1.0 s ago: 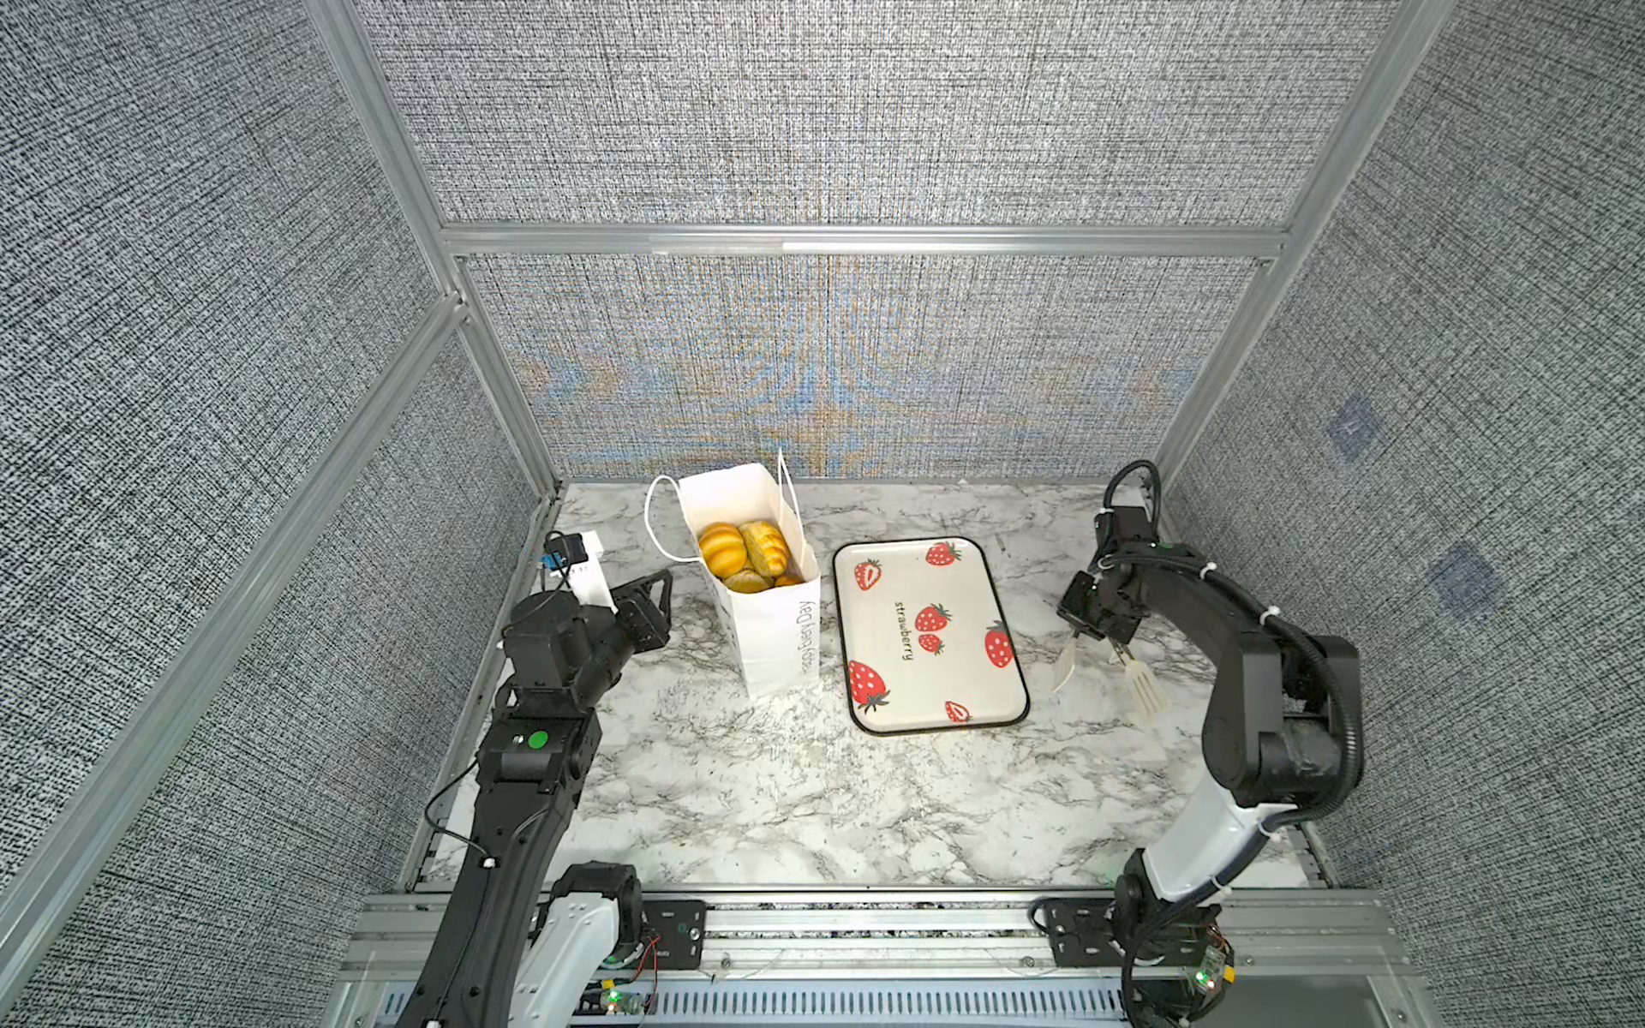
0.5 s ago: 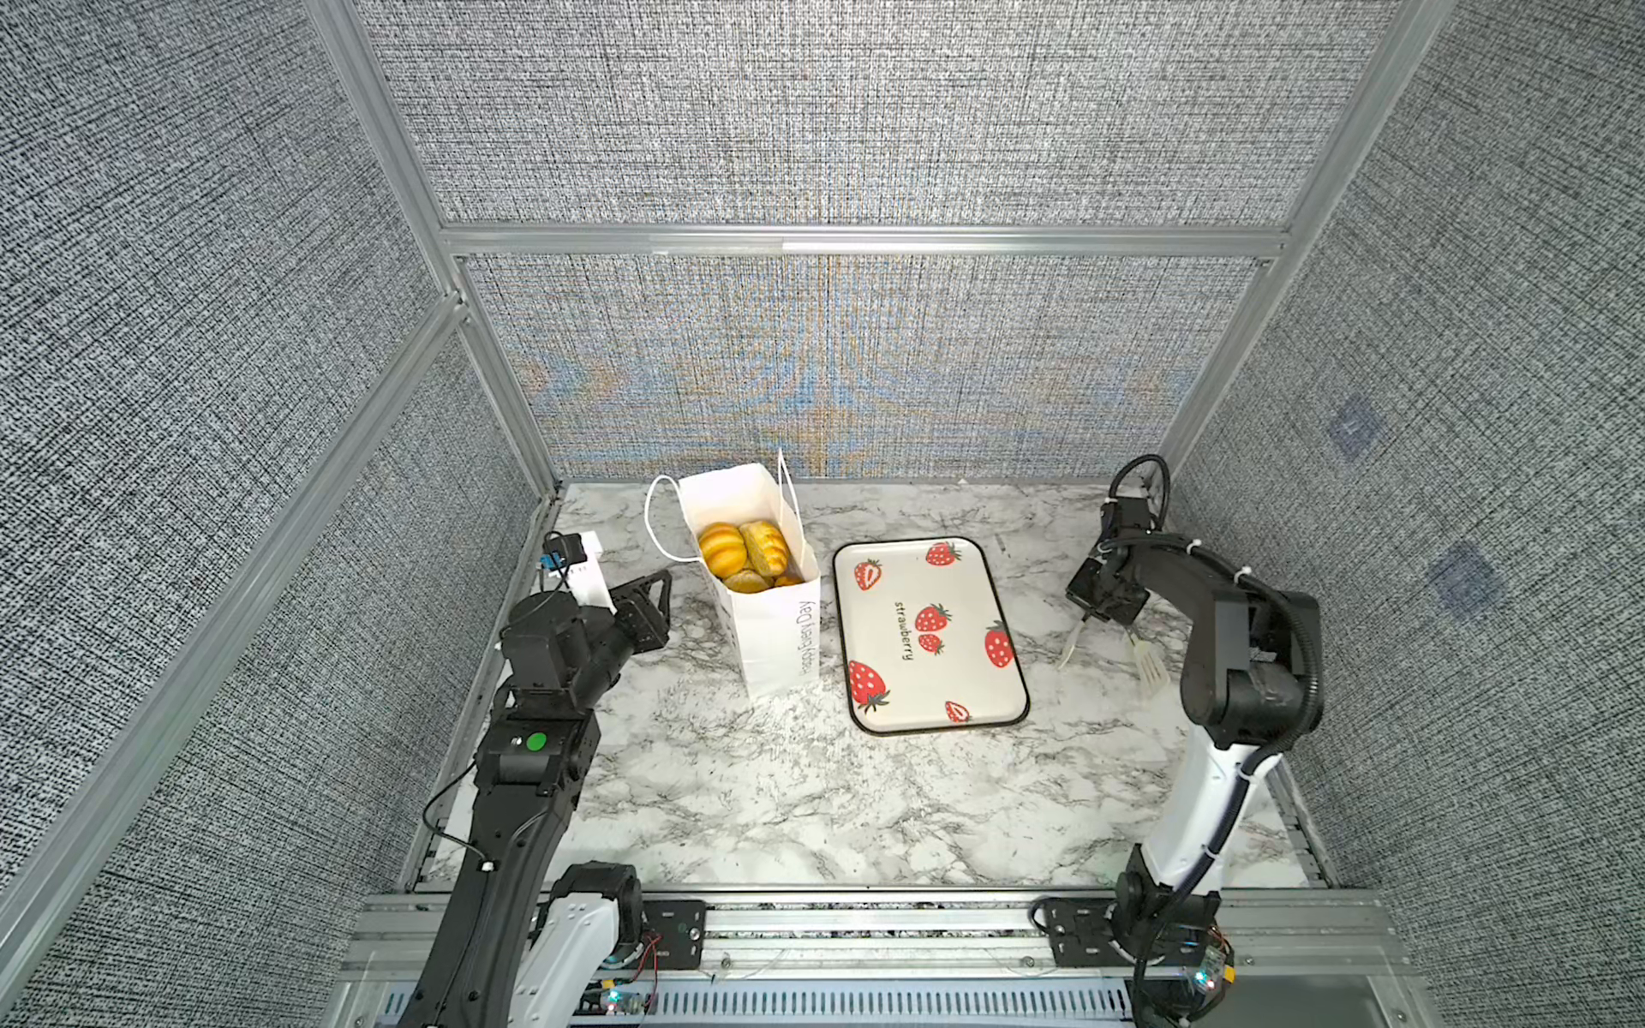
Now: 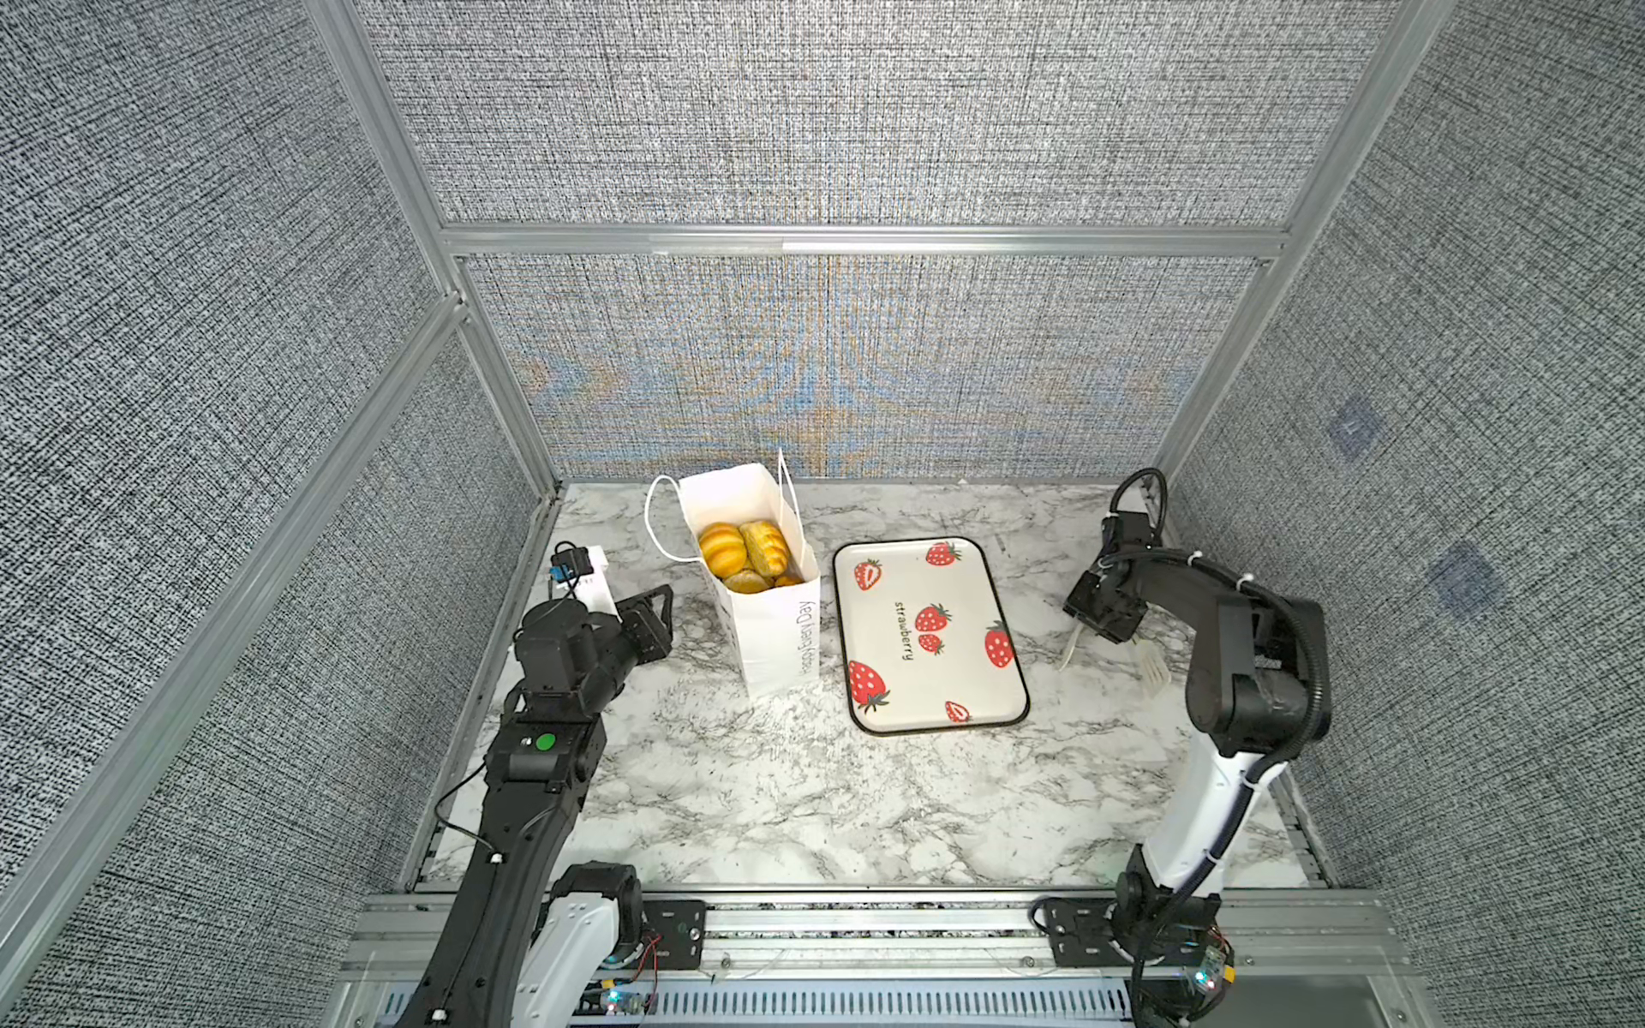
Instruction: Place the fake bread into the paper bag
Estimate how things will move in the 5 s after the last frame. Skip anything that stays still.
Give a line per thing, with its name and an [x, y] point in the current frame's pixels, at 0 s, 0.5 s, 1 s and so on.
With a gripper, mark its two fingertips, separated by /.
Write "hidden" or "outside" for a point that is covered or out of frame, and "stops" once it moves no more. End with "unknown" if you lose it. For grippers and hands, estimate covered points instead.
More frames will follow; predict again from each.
left gripper: [668, 586]/[663, 630] [666, 594]/[661, 635] [666, 607]/[666, 642] [668, 614]/[668, 650] [671, 617]/[671, 652] [671, 618]/[672, 652] [663, 616]/[672, 649] [641, 607]/[673, 636] [606, 589]/[680, 590] [583, 601]/[676, 586] [566, 614]/[655, 594]
right gripper: [1074, 619]/[1118, 640] [1082, 607]/[1136, 637] [1100, 599]/[1141, 637] [1128, 614]/[1180, 655] [1104, 614]/[1151, 659] [1095, 611]/[1136, 655] [1100, 604]/[1128, 646] [1087, 604]/[1116, 637] [1059, 615]/[1128, 616] stops

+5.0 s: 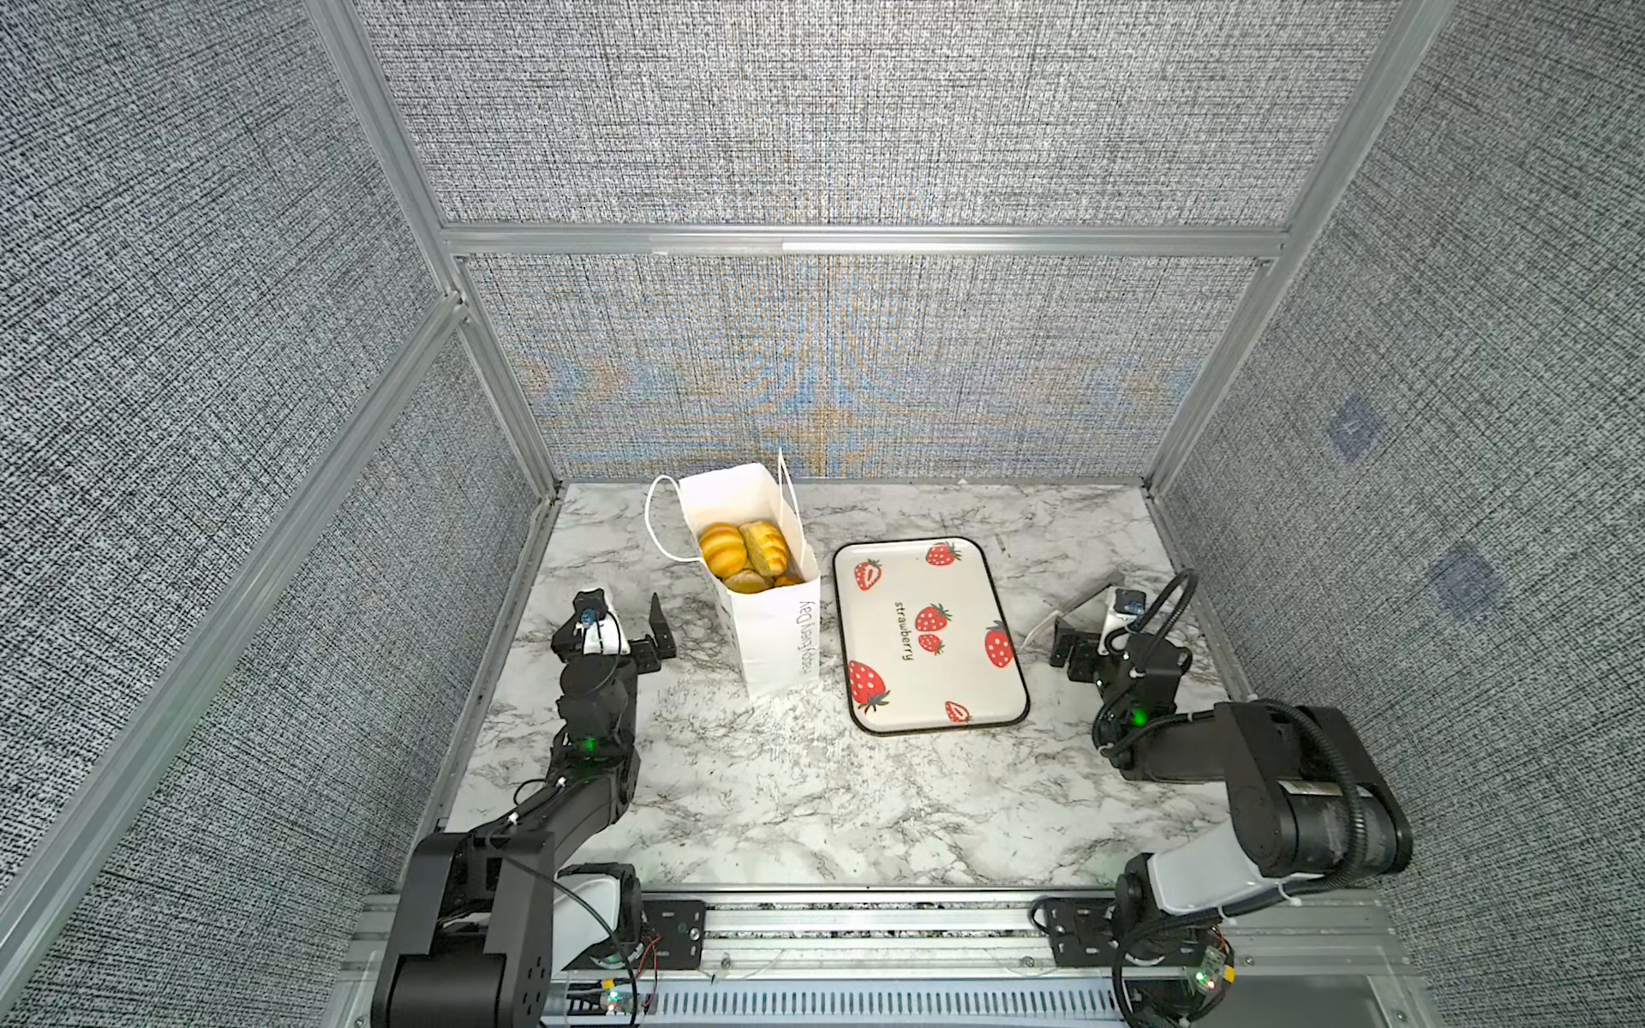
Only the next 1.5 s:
left gripper: [566, 614]/[655, 594] [585, 636]/[666, 626] stops

